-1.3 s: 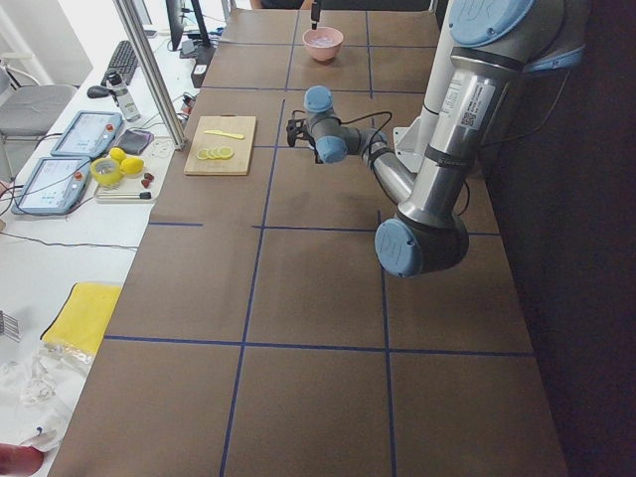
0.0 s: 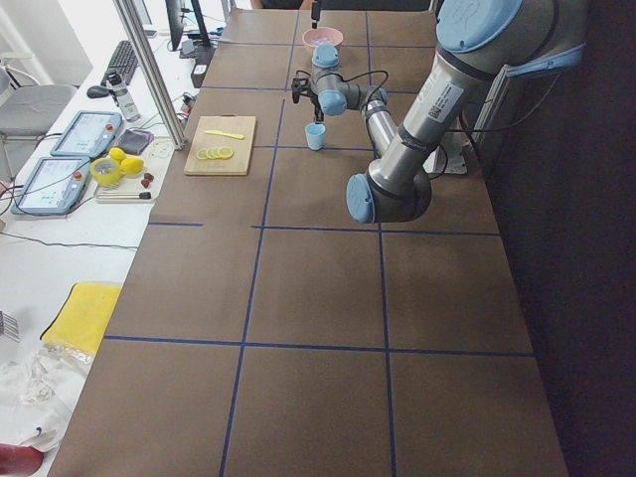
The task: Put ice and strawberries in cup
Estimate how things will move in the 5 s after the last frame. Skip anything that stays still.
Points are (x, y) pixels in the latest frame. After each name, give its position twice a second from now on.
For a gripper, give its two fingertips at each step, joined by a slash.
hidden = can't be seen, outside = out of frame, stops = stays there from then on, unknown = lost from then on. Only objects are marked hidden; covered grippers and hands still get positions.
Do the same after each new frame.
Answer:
left gripper: (318, 123)/(318, 120) (313, 133)/(314, 131) (308, 144)/(309, 142) (293, 179)/(296, 177) (268, 240)/(273, 240) (242, 302)/(250, 303) (272, 348)/(280, 349) (294, 380)/(302, 381) (290, 378)/(297, 379) (285, 375)/(292, 376) (285, 370)/(292, 371)
right gripper: (314, 29)/(315, 28) (313, 24)/(314, 23) (312, 19)/(313, 18) (311, 16)/(312, 15) outside outside outside outside outside outside outside

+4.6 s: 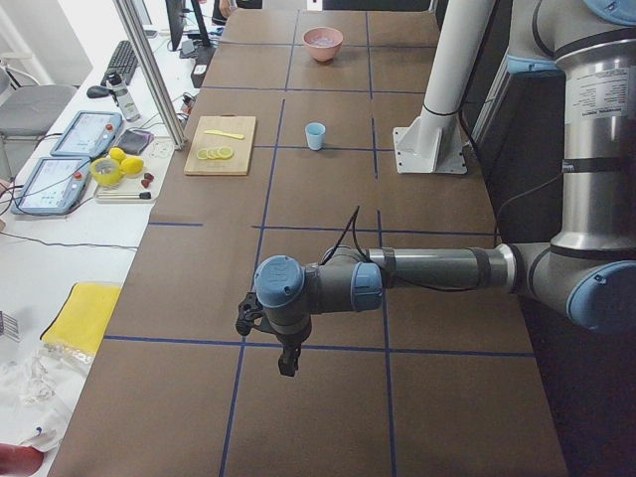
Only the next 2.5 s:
left gripper: (284, 375)/(291, 376) (285, 369)/(292, 370) (286, 363)/(293, 364) stops

